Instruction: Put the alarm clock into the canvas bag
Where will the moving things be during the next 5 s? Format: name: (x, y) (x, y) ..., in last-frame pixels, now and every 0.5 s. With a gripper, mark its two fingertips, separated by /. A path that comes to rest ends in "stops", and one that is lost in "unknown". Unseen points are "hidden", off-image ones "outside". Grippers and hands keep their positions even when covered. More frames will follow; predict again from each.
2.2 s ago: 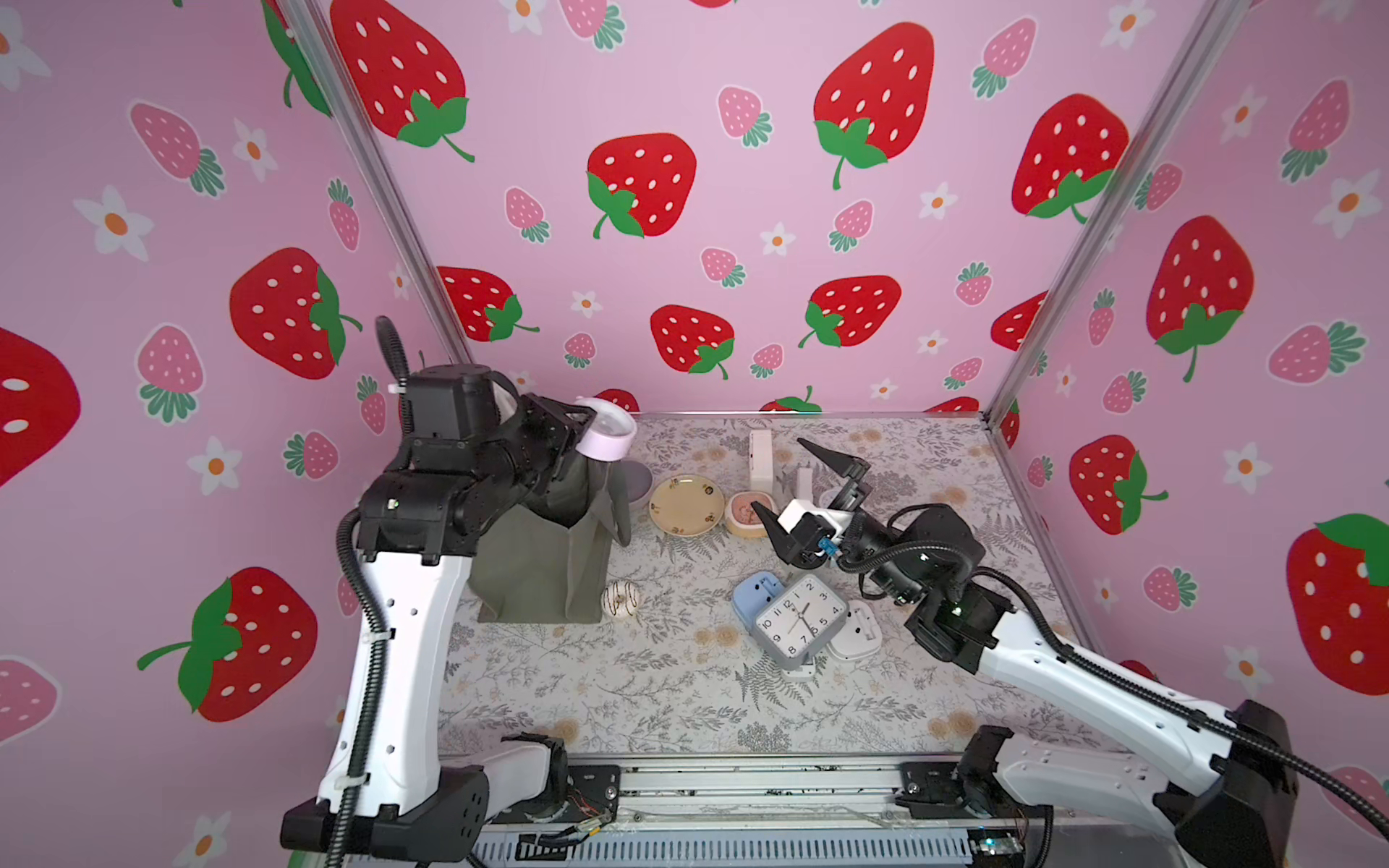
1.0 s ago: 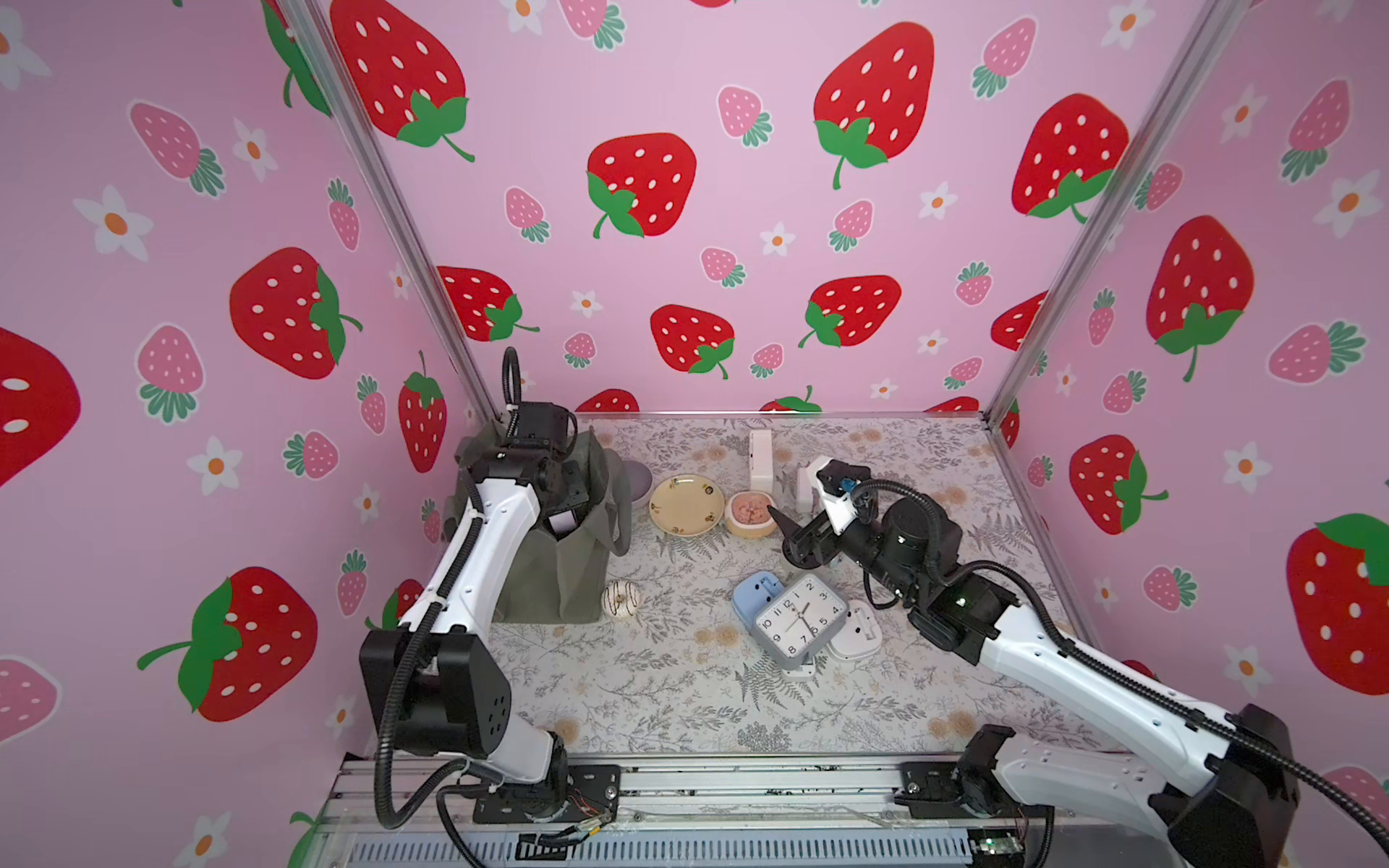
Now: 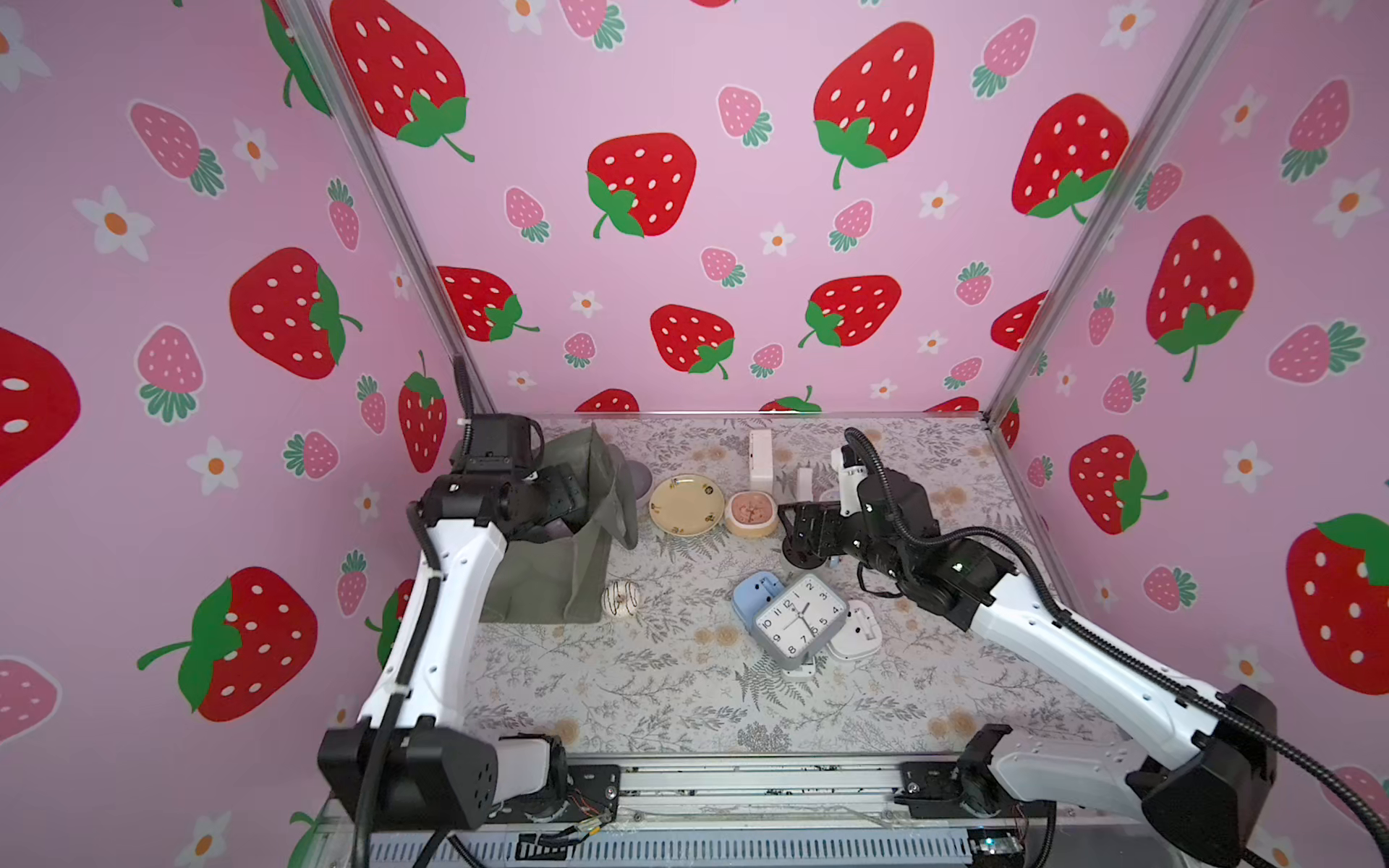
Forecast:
large grey square clock: (799, 618) (799, 618) (799, 618) (799, 618) (799, 618) (799, 618) (799, 616) (798, 603) (786, 559) (732, 455) (642, 448)
robot's left gripper: (527, 511)/(575, 488) (526, 550)/(572, 518) (634, 544)/(672, 529) (707, 577)/(738, 569) (744, 589)/(767, 586) (759, 595)/(779, 592) (771, 606)/(787, 603) (775, 603)/(788, 601) (759, 553)/(784, 550) (590, 504)/(629, 489) (463, 573)/(507, 528)
robot's right gripper: (782, 508)/(833, 506) (809, 552)/(859, 563) (841, 597)/(868, 622) (833, 626)/(849, 653) (816, 630)/(826, 652) (820, 637)/(829, 660) (815, 627)/(823, 649) (812, 620)/(818, 635) (805, 572)/(812, 582) (743, 459)/(753, 460) (618, 433)/(634, 425)

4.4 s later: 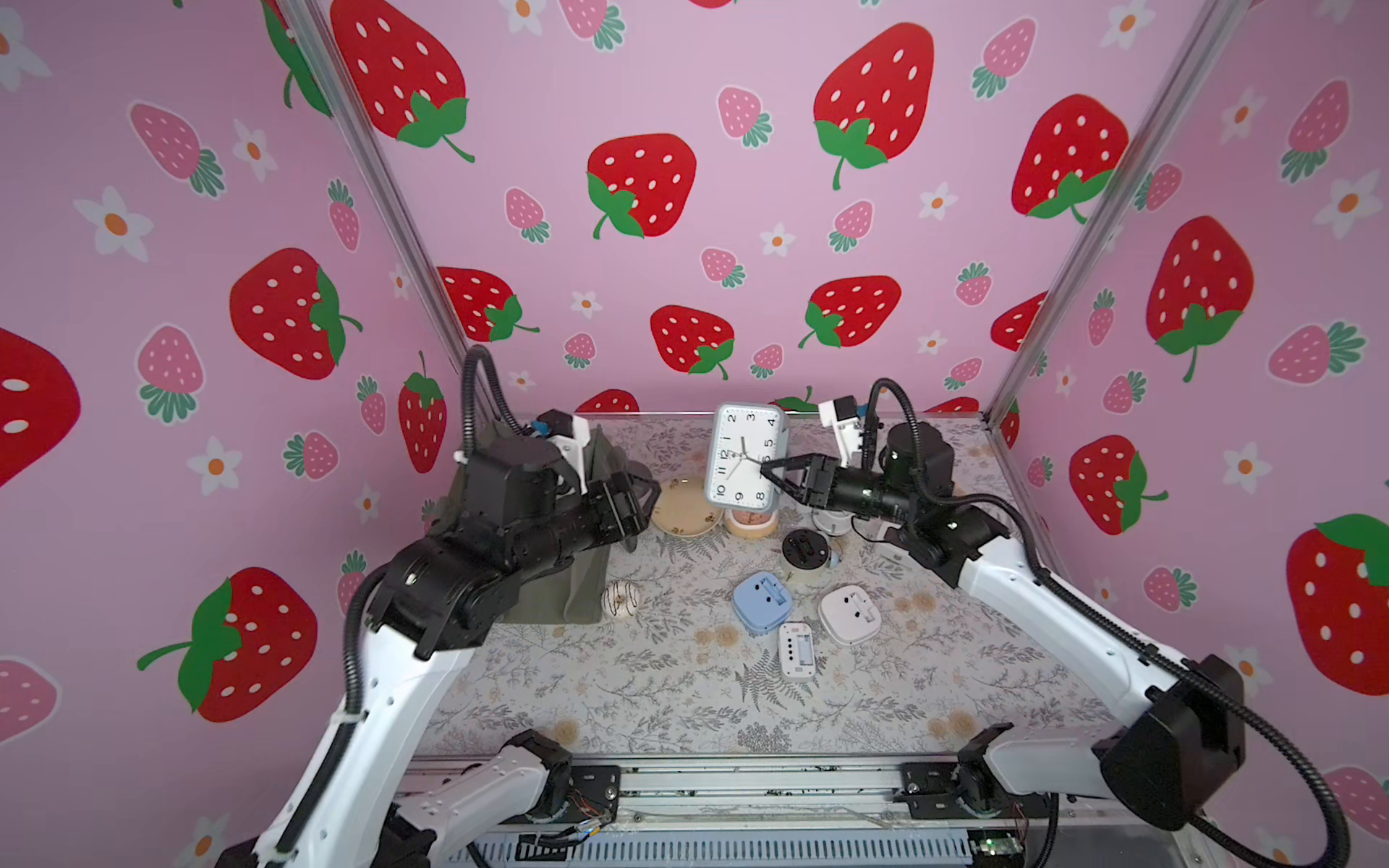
olive green canvas bag: (536, 525) (540, 526) (545, 527) (545, 527) (545, 527) (545, 528) (550, 535) (550, 558) (550, 574) stops
large grey square clock: (744, 456) (654, 449) (564, 443) (562, 466) (565, 483) (565, 498) (554, 488) (547, 540) (556, 569) (559, 589) (556, 599)
robot's left gripper: (620, 498)/(658, 486) (467, 569)/(514, 527) (491, 557)/(515, 515) (498, 550)/(513, 514) (505, 545)/(520, 505) (504, 545)/(513, 520) (520, 561)/(520, 560) (529, 592)/(530, 591) (538, 609)/(538, 609) stops
robot's right gripper: (760, 469)/(770, 472) (629, 434)/(643, 427) (580, 454)/(597, 441) (574, 482)/(590, 466) (582, 502)/(597, 484) (583, 515)/(597, 496) (568, 493)/(583, 475) (556, 562)/(568, 541) (571, 584)/(585, 563) (552, 560)/(587, 515) (740, 484)/(788, 465)

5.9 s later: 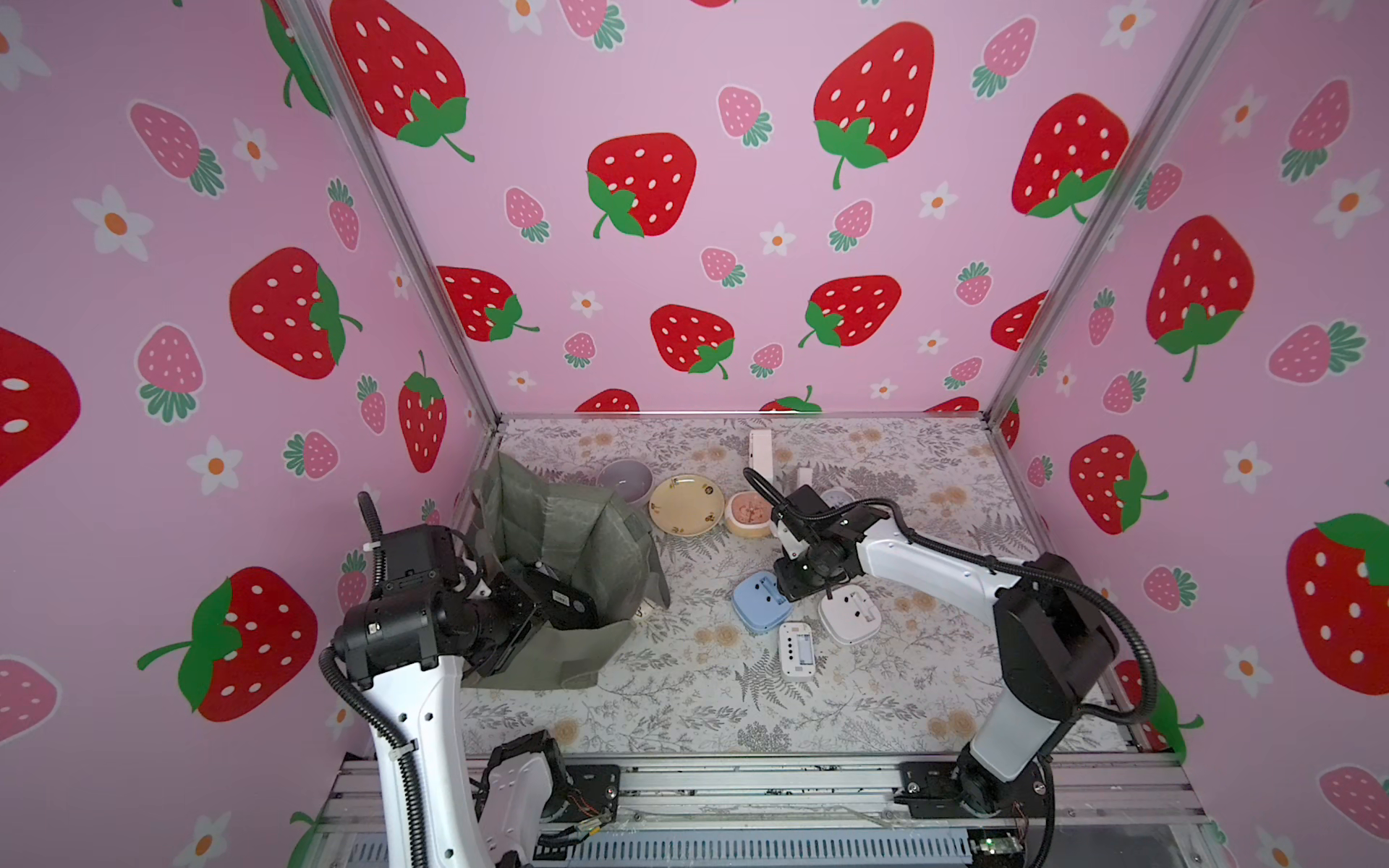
blue square alarm clock: (760, 601) (760, 601) (754, 587) (720, 531) (643, 491) (568, 529) (557, 578) (582, 600) stops
robot's right gripper: (780, 590)/(802, 582) (777, 595)/(793, 589) (777, 594)/(784, 591) (742, 519)/(747, 520) (648, 495)/(651, 497) (577, 522)/(583, 521) (574, 572)/(580, 565) (559, 571)/(600, 530) (718, 507)/(774, 487) (773, 616)/(831, 614) (768, 647)/(821, 649)

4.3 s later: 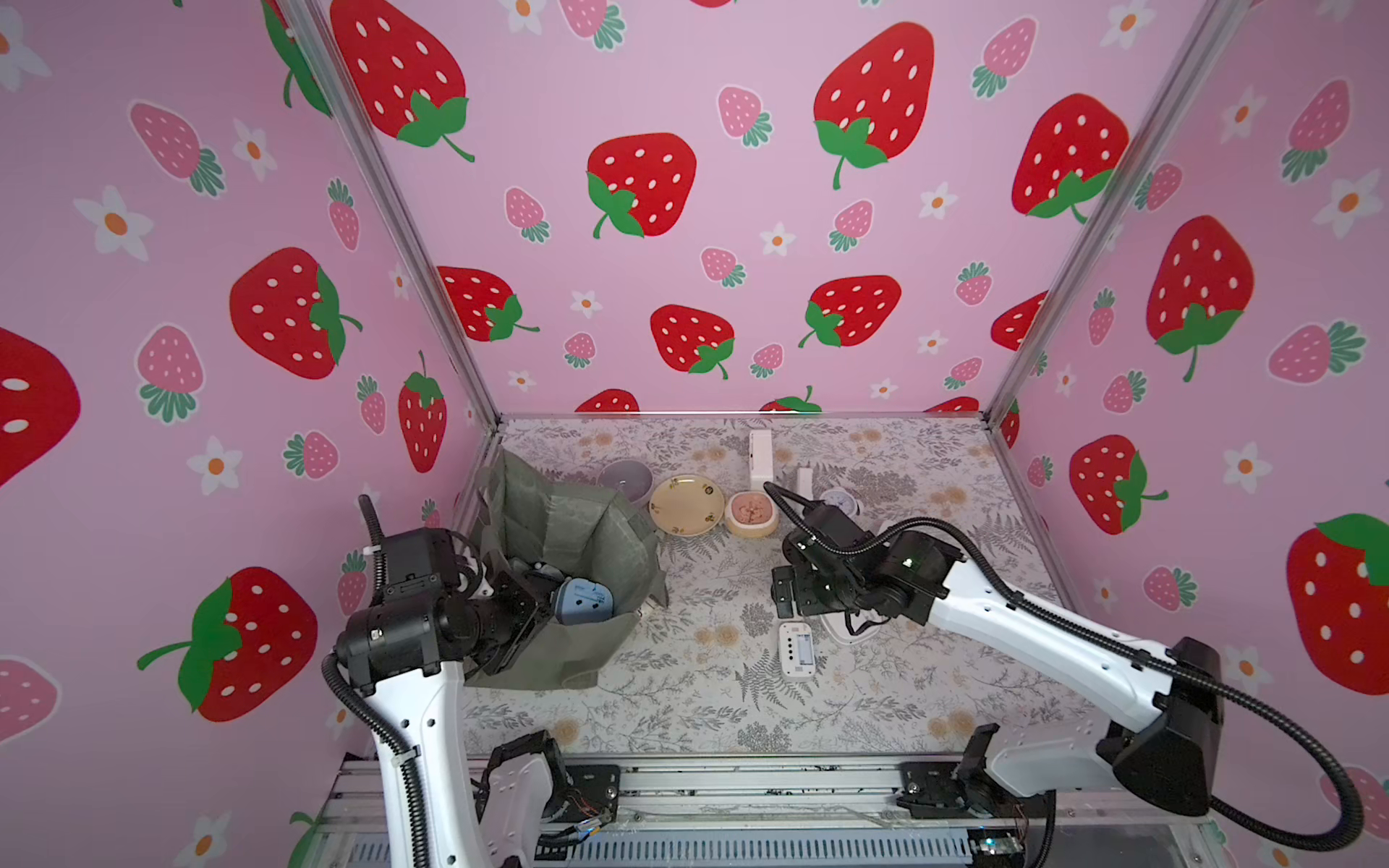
small white rectangular clock: (796, 649) (796, 649) (796, 649) (792, 641) (793, 562) (792, 437) (777, 401) (778, 395) (778, 395) (752, 407) (708, 438)
robot's left gripper: (551, 611)/(553, 609) (547, 623)/(559, 605) (544, 635)/(563, 607) (529, 627)/(554, 590) (521, 573)/(541, 535) (570, 474)/(593, 457) (714, 440)/(757, 456) (747, 411)/(790, 434) (755, 401)/(785, 415) (752, 406)/(772, 419) (662, 462)/(674, 481)
robot's right gripper: (774, 592)/(832, 585) (770, 638)/(824, 640) (766, 653)/(817, 655) (775, 654)/(809, 652) (758, 565)/(787, 568) (778, 421)/(786, 442) (773, 385)/(773, 409) (774, 377)/(769, 400) (768, 386)/(762, 410) (779, 376)/(769, 415) (870, 400)/(883, 442)

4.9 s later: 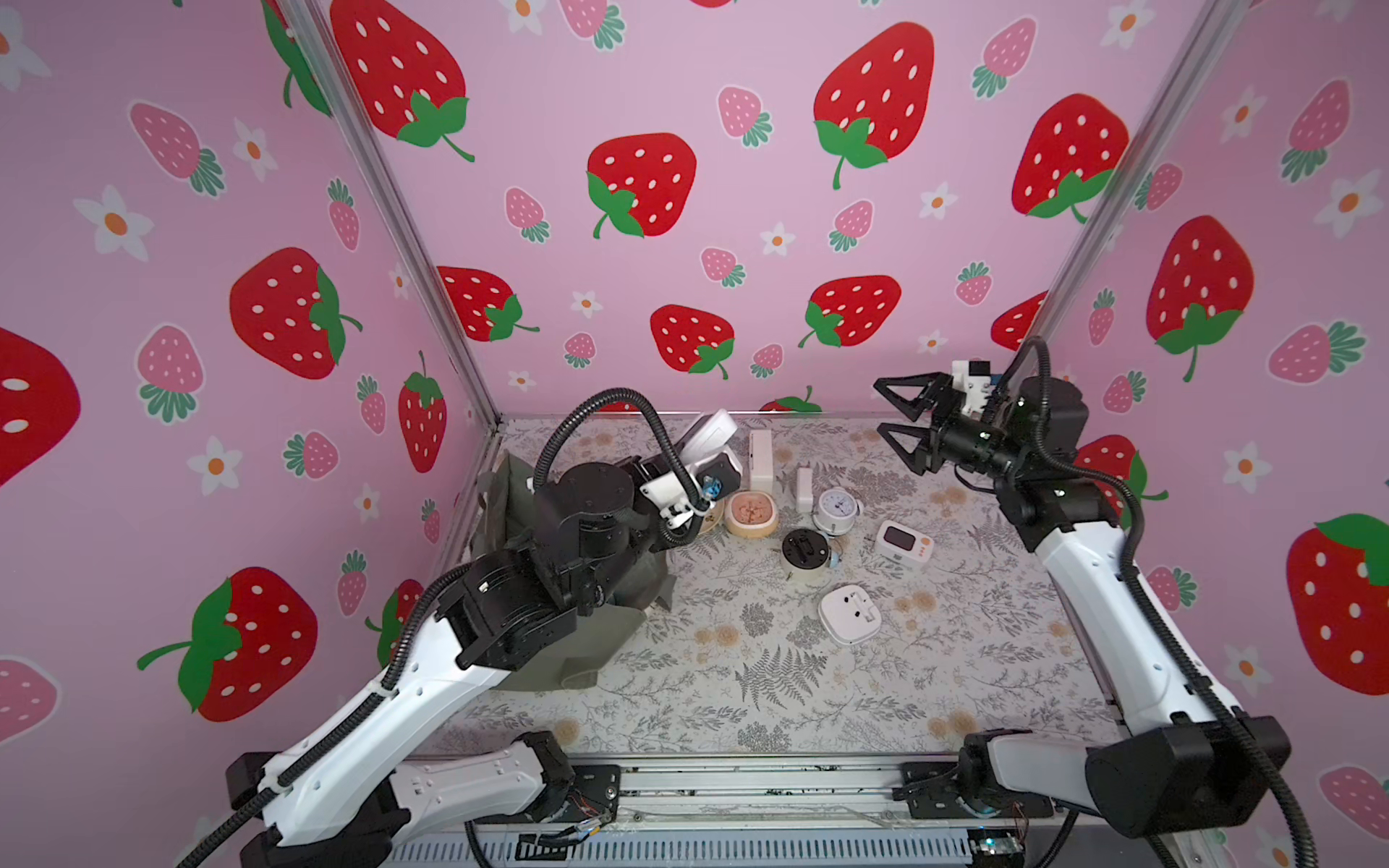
small white rectangular clock: (708, 438) hidden hidden hidden (586, 568) (586, 567) (586, 566) (586, 566) (586, 566) (586, 566) hidden
white rounded square alarm clock: (849, 612) (849, 612) (849, 612) (849, 612) (849, 612) (849, 612) (849, 612) (848, 612) (831, 571) (801, 479) (786, 401)
robot's left gripper: (679, 446)/(694, 466) (586, 518)/(594, 538) (570, 536)/(578, 555) (567, 548)/(581, 568) (580, 498)/(622, 519) (603, 504)/(646, 511) (619, 504)/(660, 509) (621, 500)/(662, 505) (627, 486)/(666, 491) (678, 468)/(723, 497) (738, 419)/(789, 457)
robot's right gripper: (873, 385)/(876, 427) (860, 460)/(883, 499) (856, 469)/(882, 506) (863, 493)/(900, 523) (854, 556)/(904, 558) (832, 613)/(879, 601) (828, 622)/(876, 608) (825, 622)/(873, 607) (808, 593)/(853, 588) (791, 448)/(804, 478) (795, 383)/(788, 418)

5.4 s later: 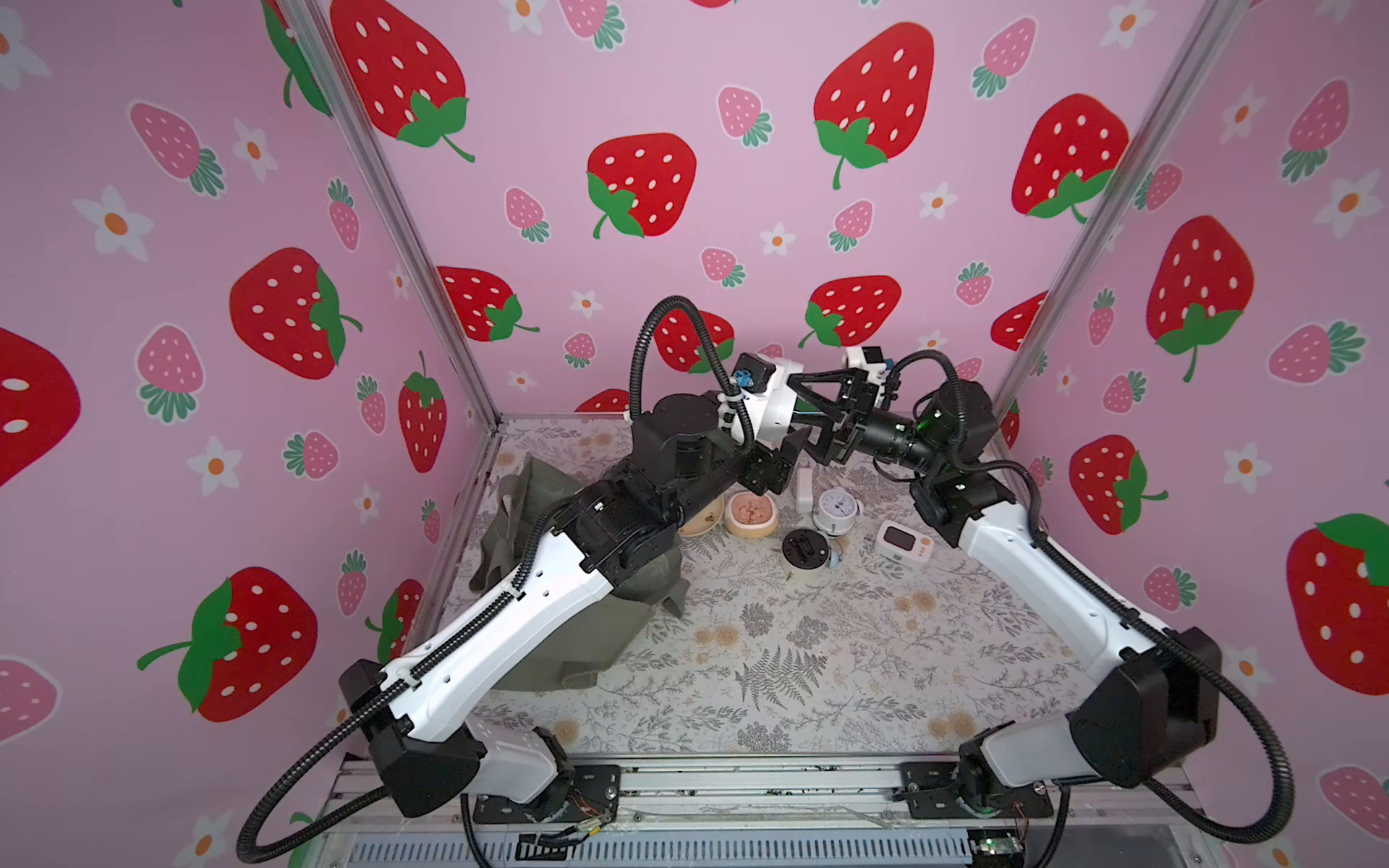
olive green canvas bag: (569, 582) (569, 582) (573, 582) (593, 582) (597, 584) (597, 588) stops
white rounded square alarm clock: (784, 395) (784, 391) (669, 558) (661, 596) (659, 605) (658, 608) (657, 610) (656, 612) (656, 614) (655, 619) (655, 625)
robot's left gripper: (753, 394)/(806, 426) (761, 394)/(787, 410) (731, 395)/(748, 422) (757, 408)/(762, 436) (696, 400)/(727, 442) (549, 443)/(612, 437) (575, 517)/(631, 504) (590, 540)/(601, 539) (620, 578)/(622, 578) (615, 607)/(617, 607) (612, 613)/(613, 613)
robot's right gripper: (790, 380)/(779, 417) (792, 379)/(782, 419) (842, 370)/(834, 409) (833, 411)/(829, 452) (826, 437)/(832, 472) (724, 545)/(752, 549) (720, 559)/(751, 557) (731, 561)/(762, 559) (710, 557)/(729, 564) (696, 604)/(711, 615) (678, 620)/(686, 626)

